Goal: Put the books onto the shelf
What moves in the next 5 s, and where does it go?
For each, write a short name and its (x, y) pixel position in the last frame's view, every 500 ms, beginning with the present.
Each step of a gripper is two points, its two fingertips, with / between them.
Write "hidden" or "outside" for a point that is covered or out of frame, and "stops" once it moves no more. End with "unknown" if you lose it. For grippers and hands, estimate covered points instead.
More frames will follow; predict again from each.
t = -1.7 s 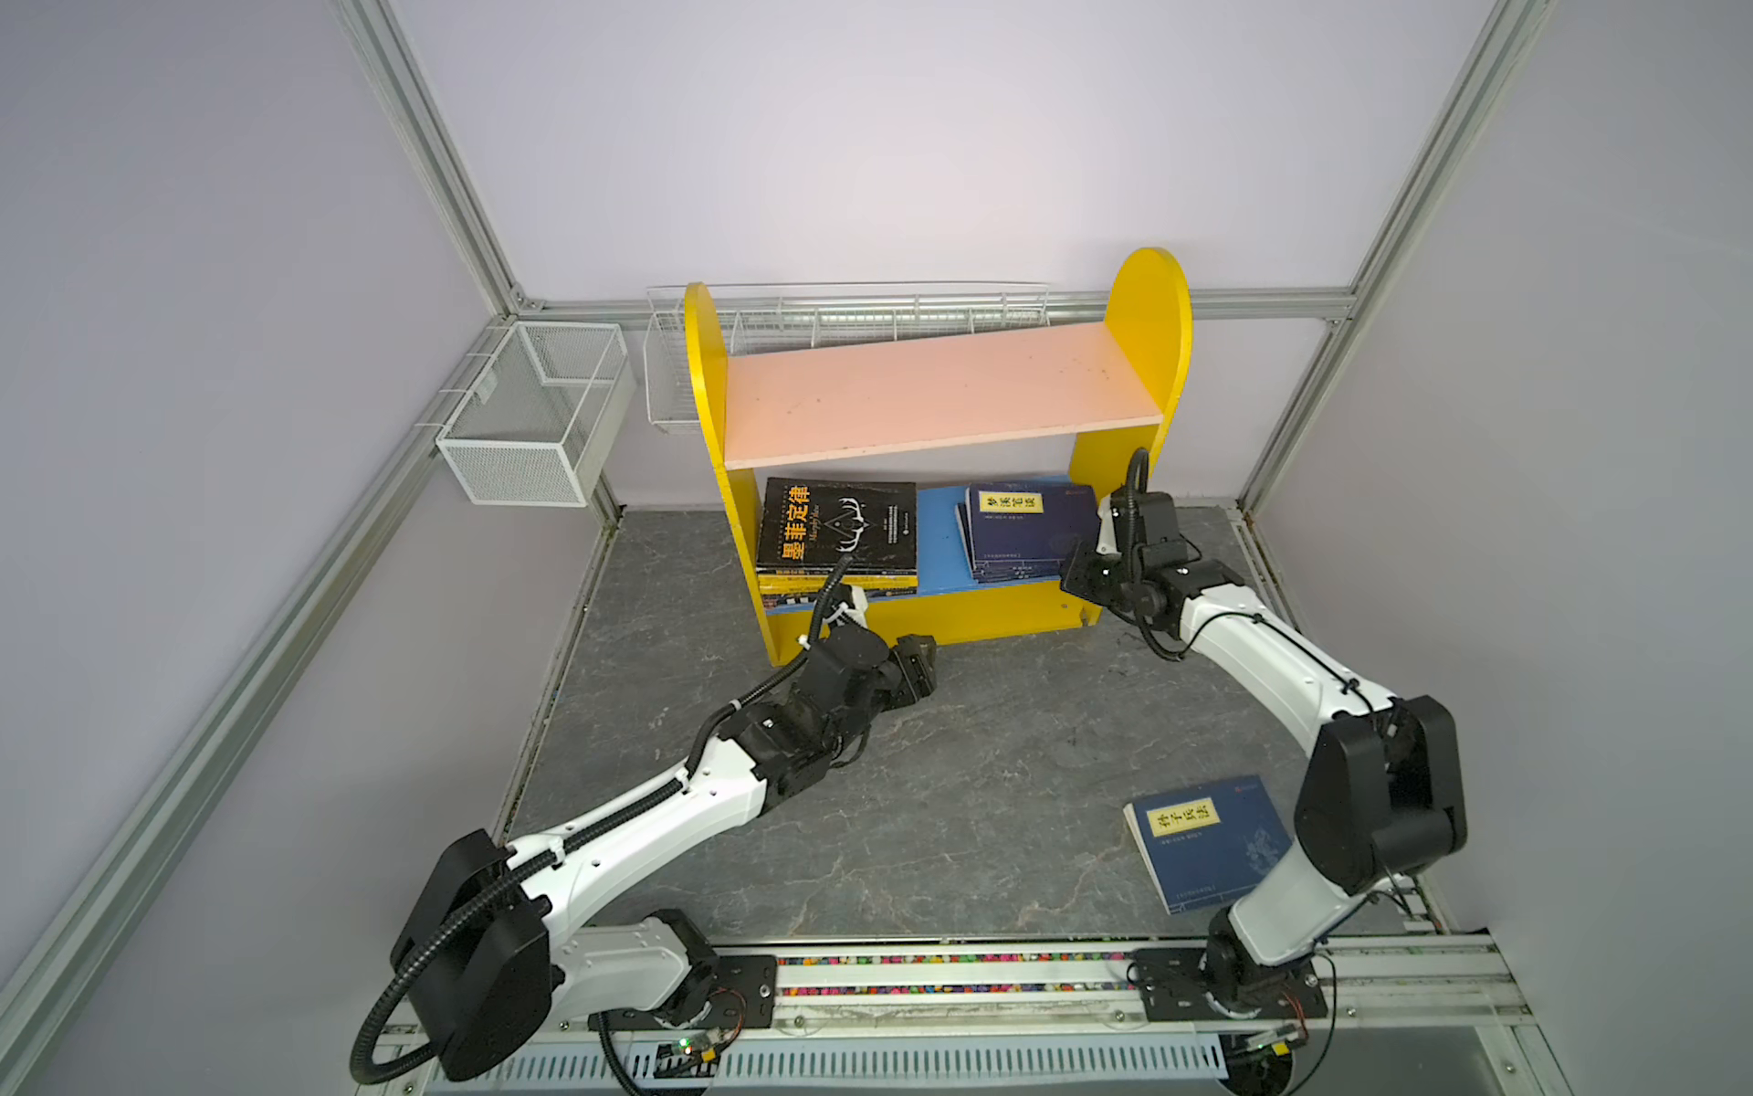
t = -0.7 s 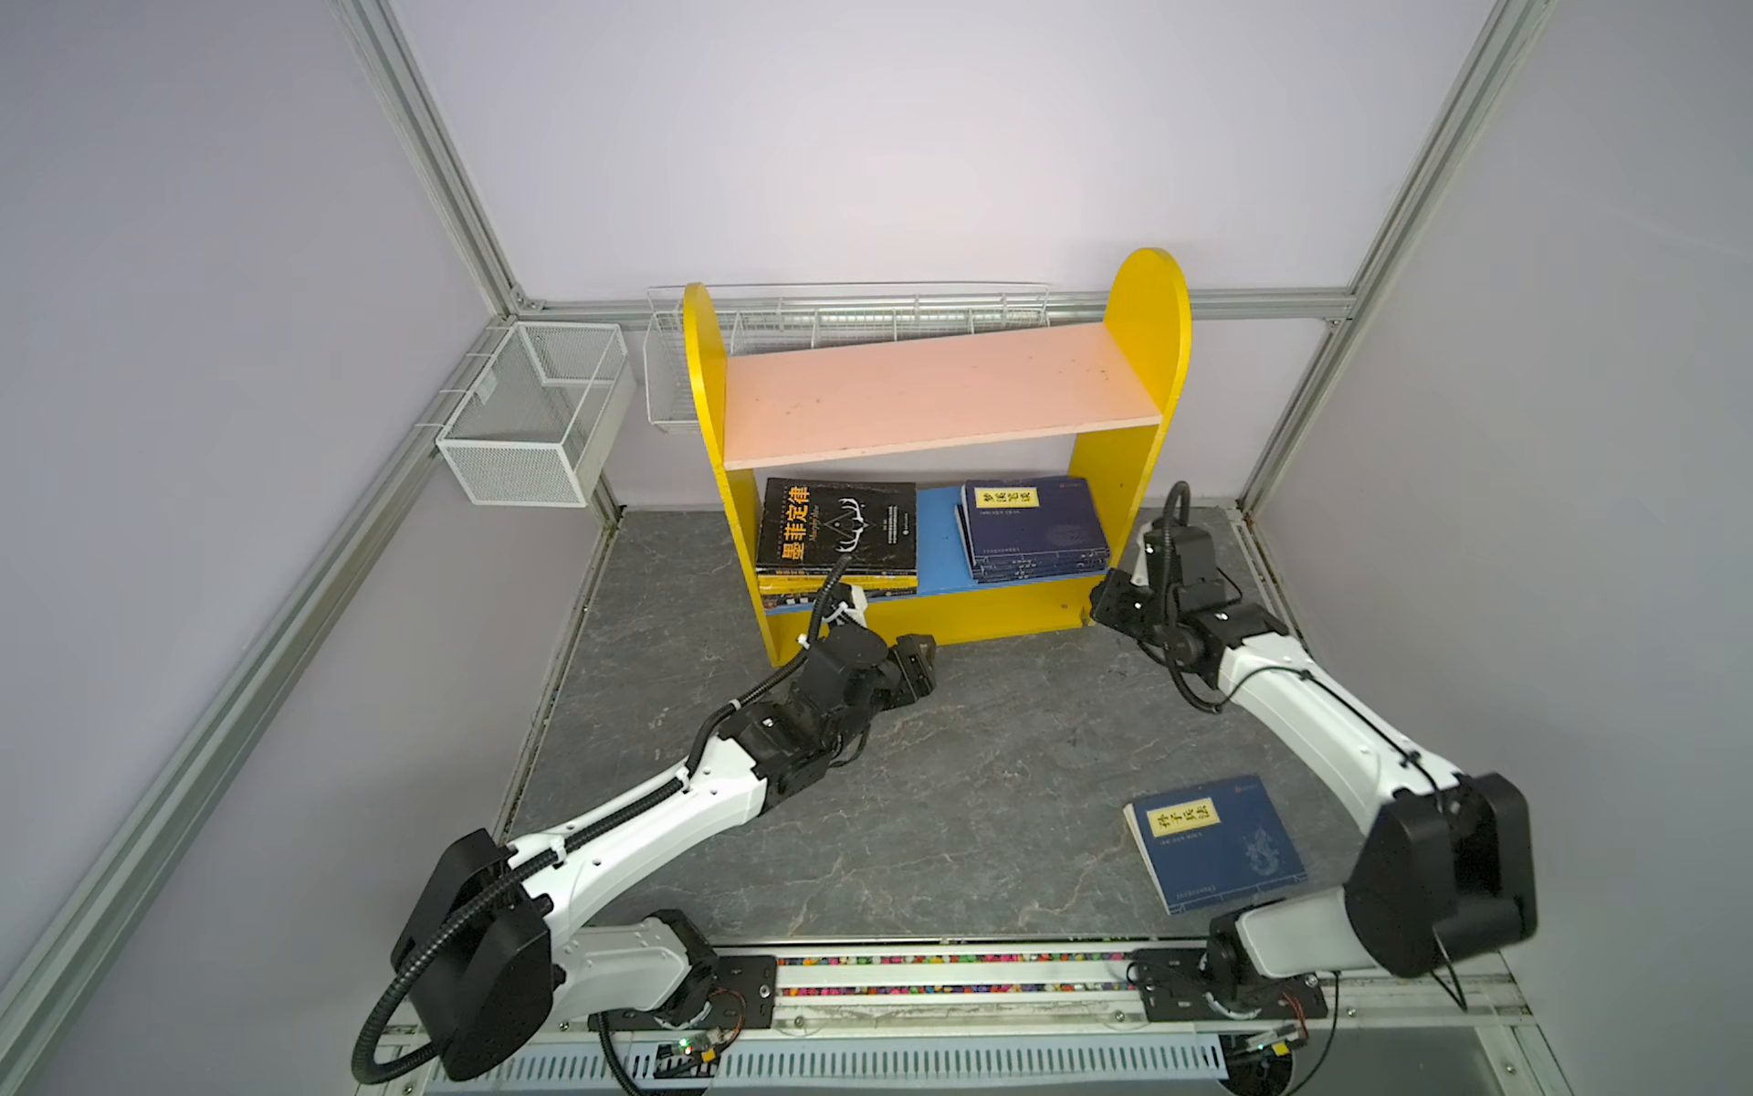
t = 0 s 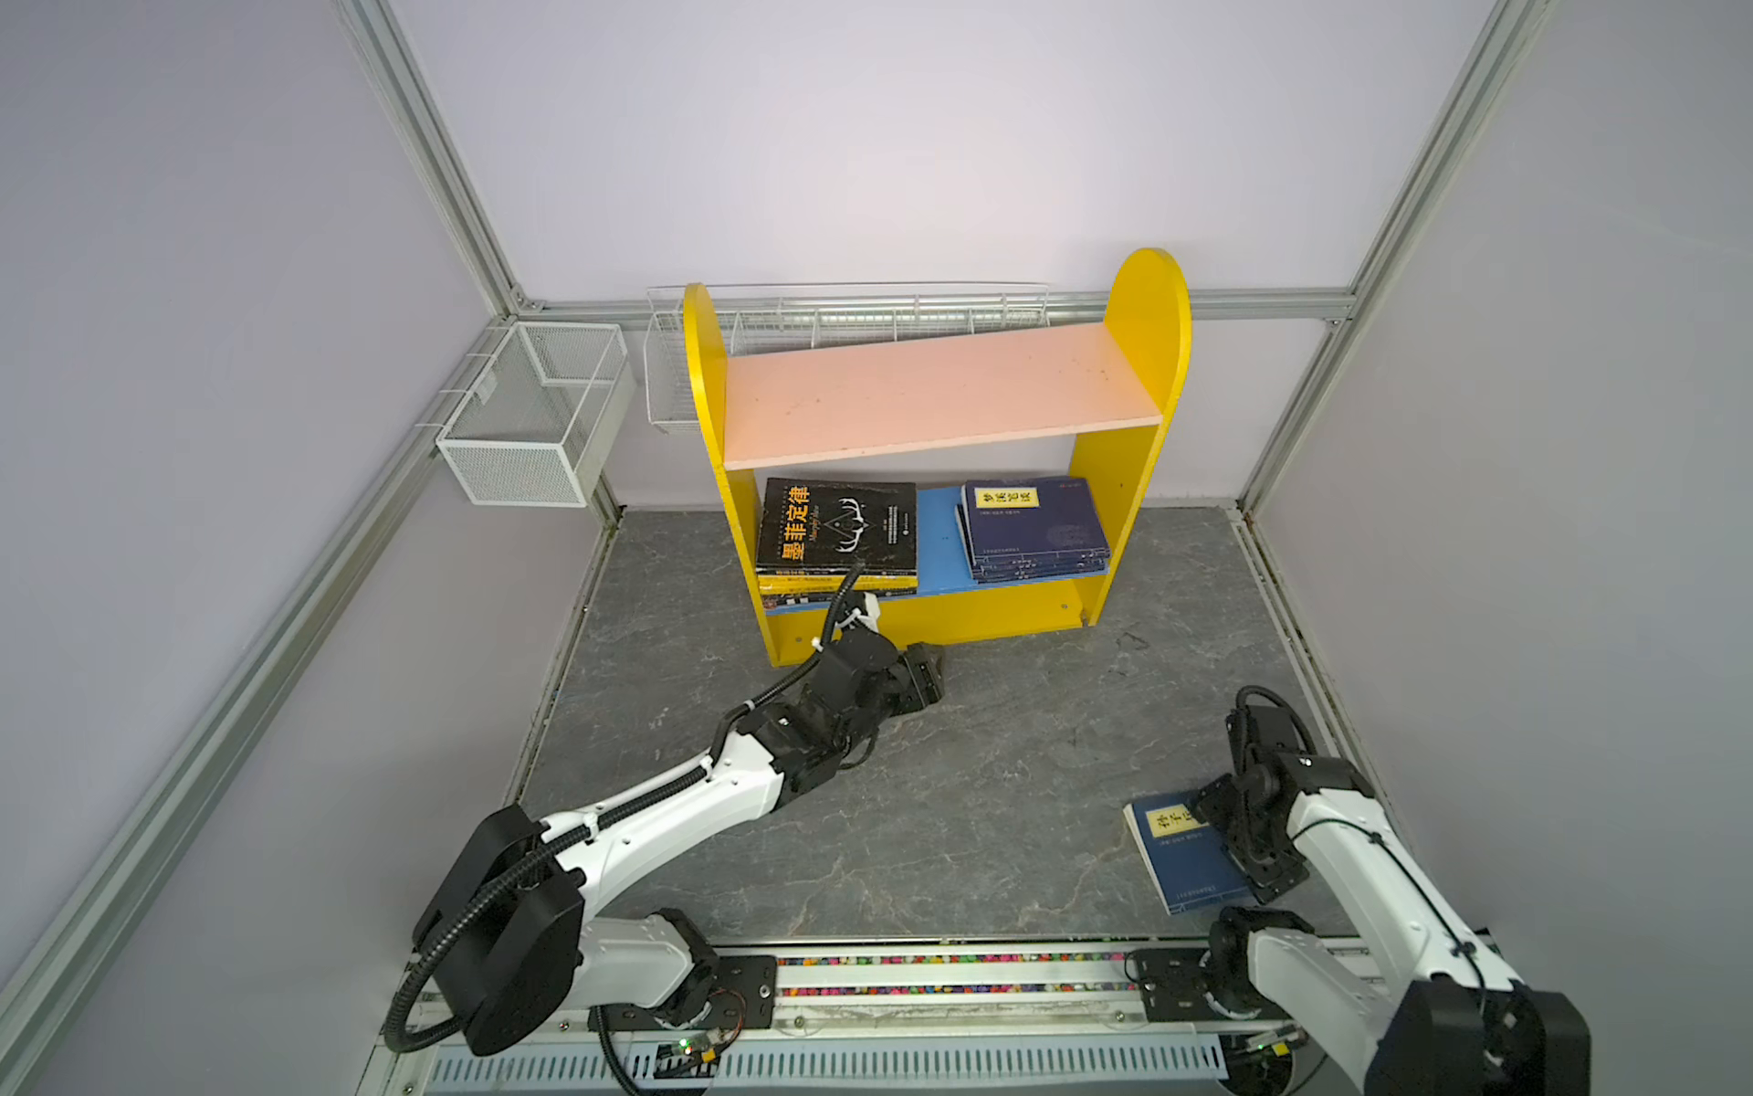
blue book with yellow label: (1213, 841) (1209, 837) (1172, 799) (1119, 744) (1102, 726) (1104, 726) stops
robot's left gripper: (892, 664)/(941, 652) (889, 667)/(938, 654) (889, 666)/(938, 654) (939, 666)/(989, 660) (1047, 660)/(1094, 671) (1053, 694)/(1079, 704) (1054, 699)/(1077, 708) (1063, 707)/(1084, 716) (1050, 703)/(1081, 715) (1046, 679)/(1076, 691) (1057, 698)/(1075, 705)
robot's right gripper: (1207, 821)/(1256, 882) (1186, 835)/(1222, 903) (1126, 787)/(1170, 844) (1066, 732)/(1113, 777) (1109, 738)/(1144, 792) (1105, 730)/(1136, 783) (1106, 713)/(1136, 764) (1119, 689)/(1151, 740) (1121, 728)/(1152, 783) (1119, 726)/(1149, 781) (1110, 706)/(1135, 759)

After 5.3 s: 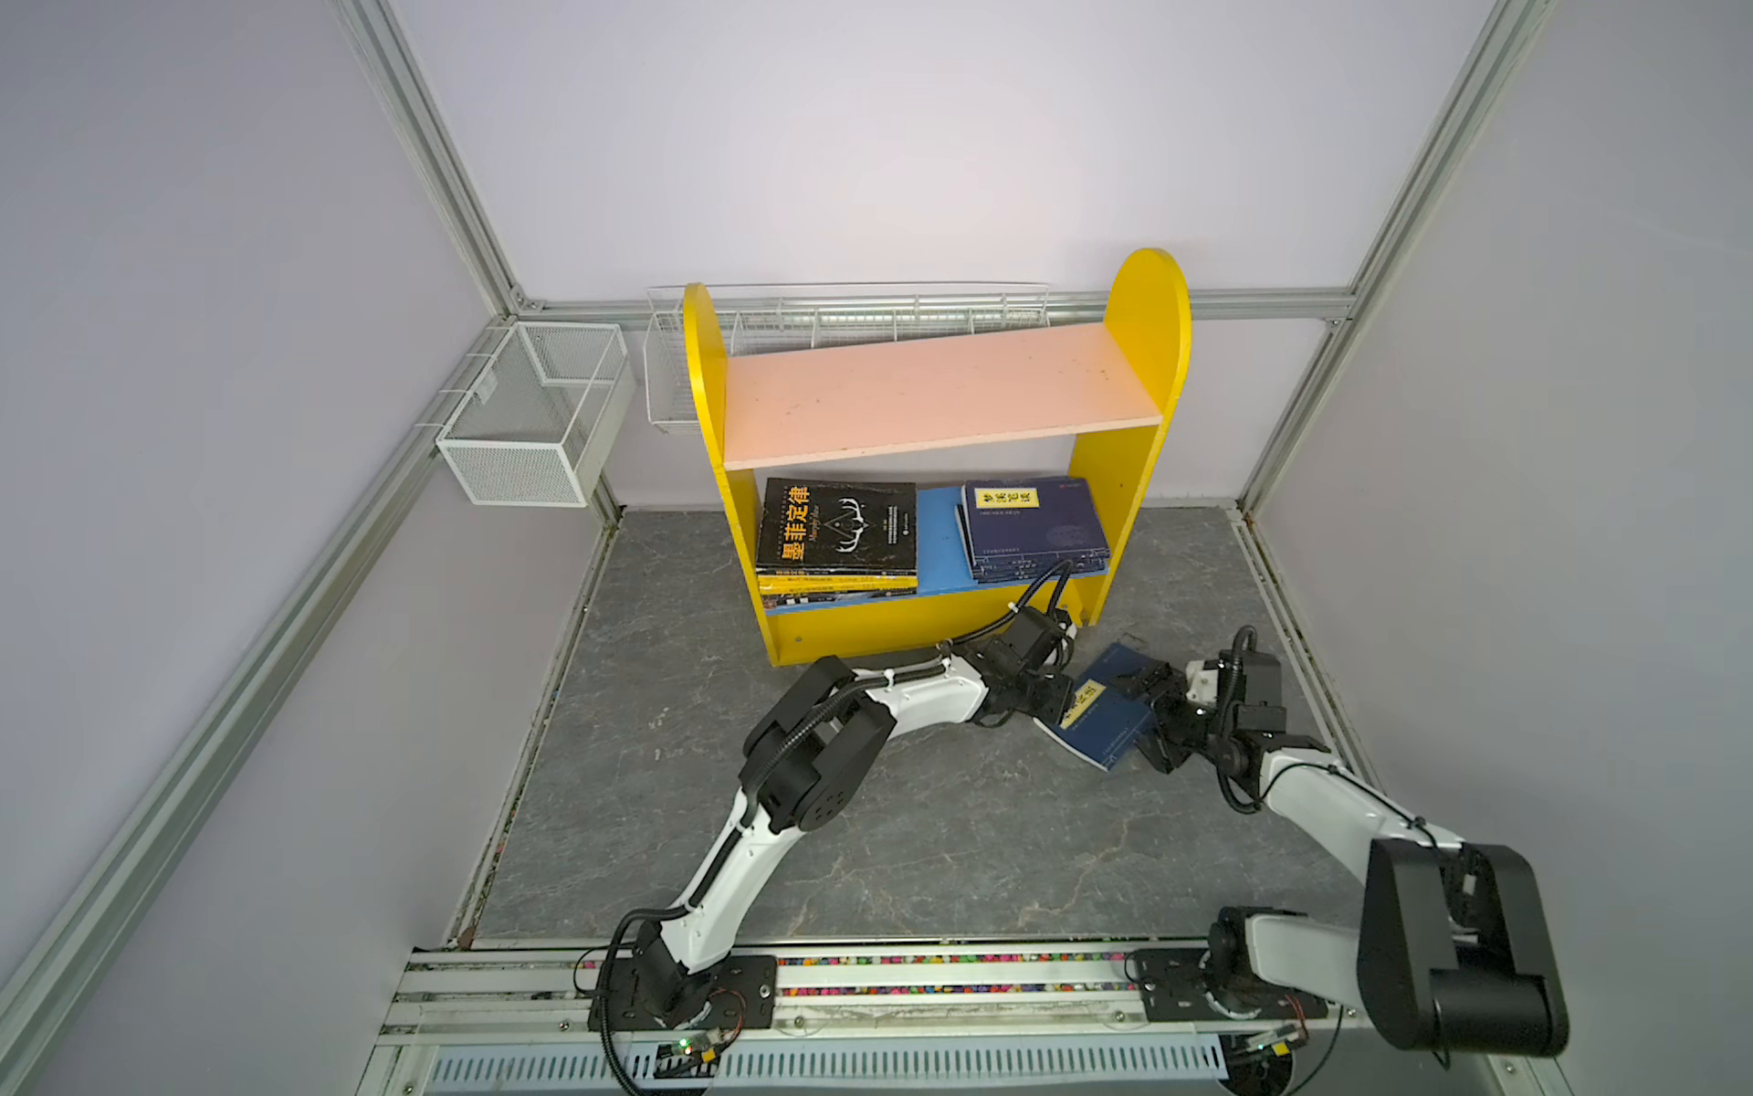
blue book with yellow label: (1109, 704) (1114, 698) (1107, 652) (1085, 597) (1062, 566) (1050, 584) (1038, 601) (1037, 595) (1033, 540) (1024, 506) (1028, 511)
robot's left gripper: (1059, 699)/(1077, 706) (1059, 703)/(1076, 710) (1019, 629)/(1071, 636) (1019, 645)/(1065, 647) (1033, 626)/(1054, 624) (1012, 616)/(1015, 616) (1002, 646)/(1006, 647) (983, 624)/(1014, 626) (939, 610)/(974, 609) (928, 622)/(964, 621) (929, 626)/(964, 625)
robot's right gripper: (1106, 679)/(1126, 729) (1118, 704)/(1121, 709) (1125, 650)/(1127, 654) (1103, 593)/(1105, 596) (1069, 586)/(1071, 588) (1066, 597)/(1076, 616) (1101, 593)/(1104, 601) (1104, 585)/(1105, 588) (1103, 517)/(1103, 520) (1066, 500)/(1068, 504) (1074, 489)/(1095, 520)

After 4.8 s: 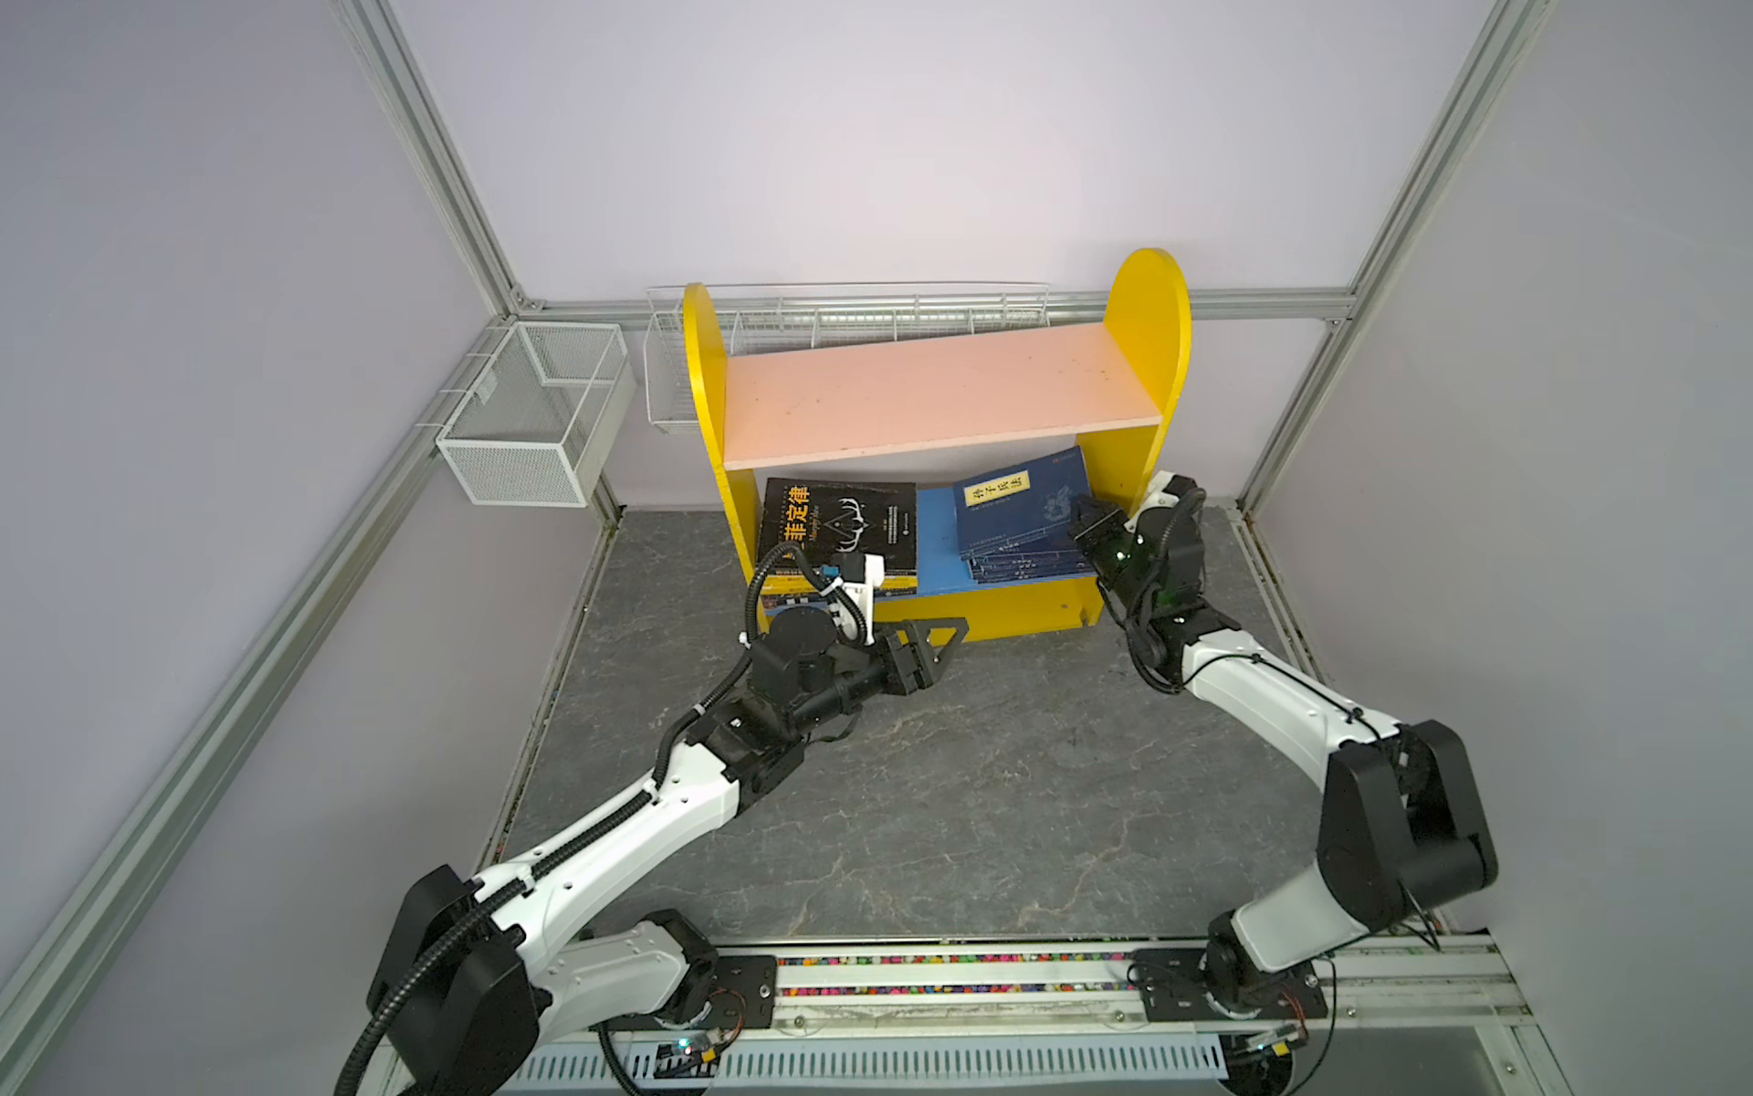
robot's left gripper: (927, 626)/(963, 624) (932, 628)/(967, 625) (933, 631)/(968, 627) (896, 650)/(937, 635) (885, 654)/(927, 638) (883, 657)/(925, 642) (884, 657)/(926, 641) (882, 664)/(924, 649) (881, 663)/(923, 648) (915, 608)/(958, 595) (978, 548)/(981, 547)
robot's right gripper: (1076, 497)/(1079, 502) (1077, 499)/(1106, 543) (1083, 534)/(1117, 571) (1056, 611)/(1058, 612) (1033, 587)/(1035, 588) (1057, 563)/(1059, 564) (1028, 577)/(1030, 578) (994, 568)/(996, 568) (981, 557)/(983, 557) (1044, 562)/(1047, 562) (1093, 633)/(1095, 634)

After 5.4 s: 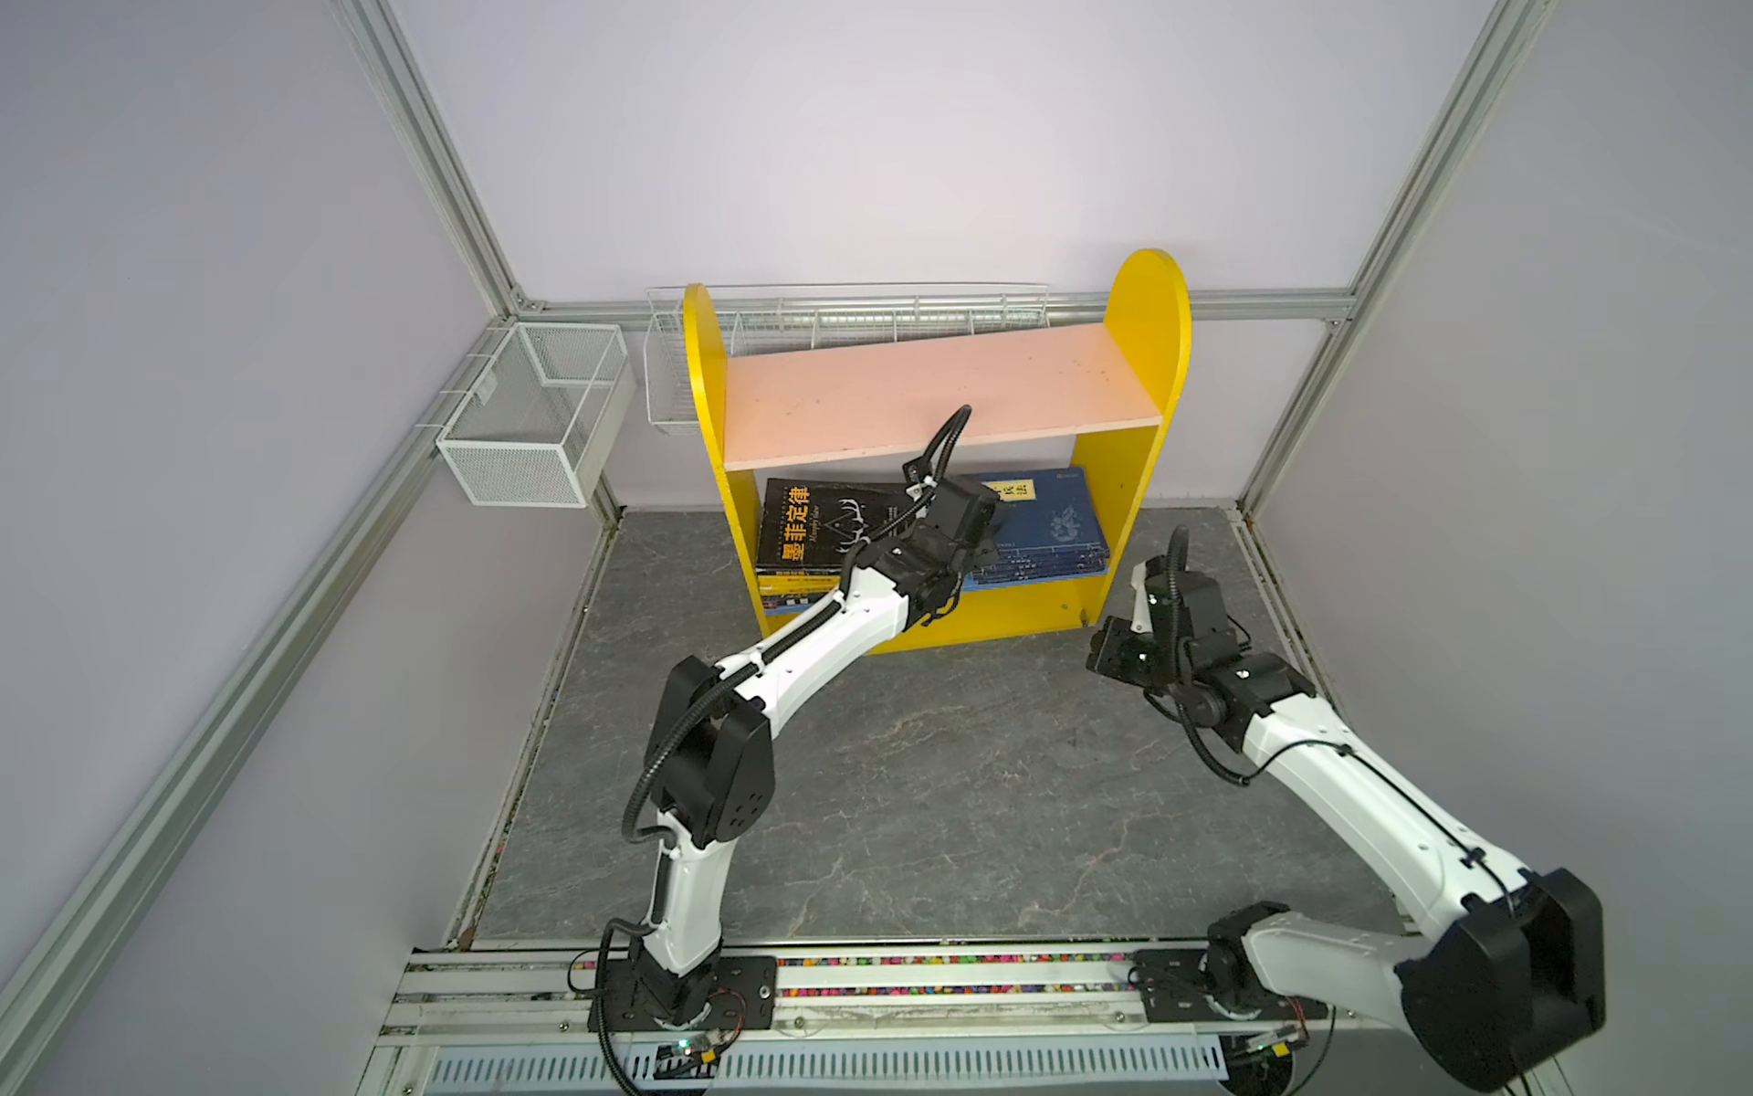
robot's left gripper: (964, 532)/(967, 531) (955, 550)/(958, 549) (942, 555)/(945, 553) (950, 551)/(953, 550) (963, 556)/(966, 555) (976, 556)/(979, 556) (969, 559)/(981, 558) (917, 548)/(941, 544) (804, 649)/(826, 638) (608, 709)/(678, 662) (641, 680)/(708, 657)
robot's right gripper: (1093, 639)/(1095, 640) (1096, 645)/(1098, 646) (1096, 645)/(1098, 646) (1098, 644)/(1100, 645) (1102, 643)/(1104, 643) (1107, 641)/(1109, 642) (1118, 643)/(1120, 644) (1120, 643)/(1123, 644) (1107, 644)/(1111, 645) (1206, 659)/(1257, 681) (1134, 655)/(1196, 658)

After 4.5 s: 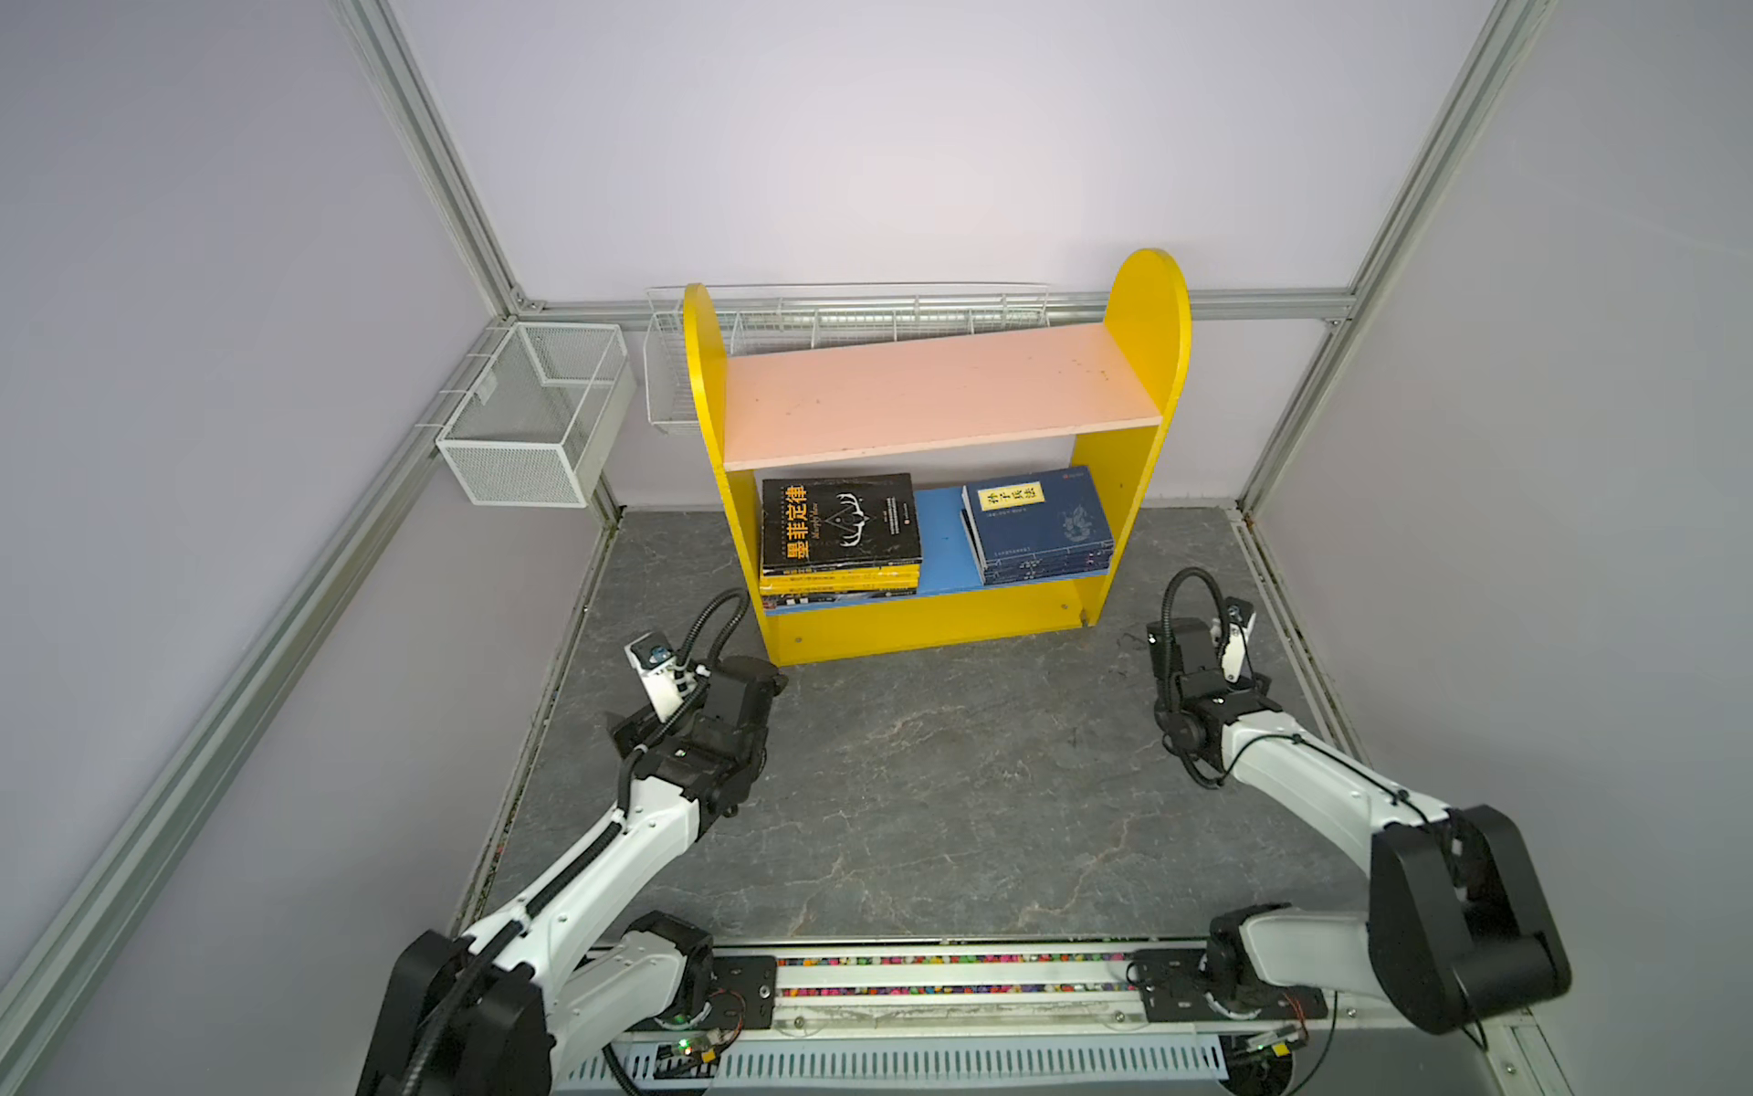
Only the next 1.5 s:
robot's left gripper: (608, 713)/(678, 668) (644, 675)/(711, 653) (632, 675)/(701, 652) (639, 660)/(707, 638)
robot's right gripper: (1204, 660)/(1256, 680) (1133, 653)/(1195, 654) stops

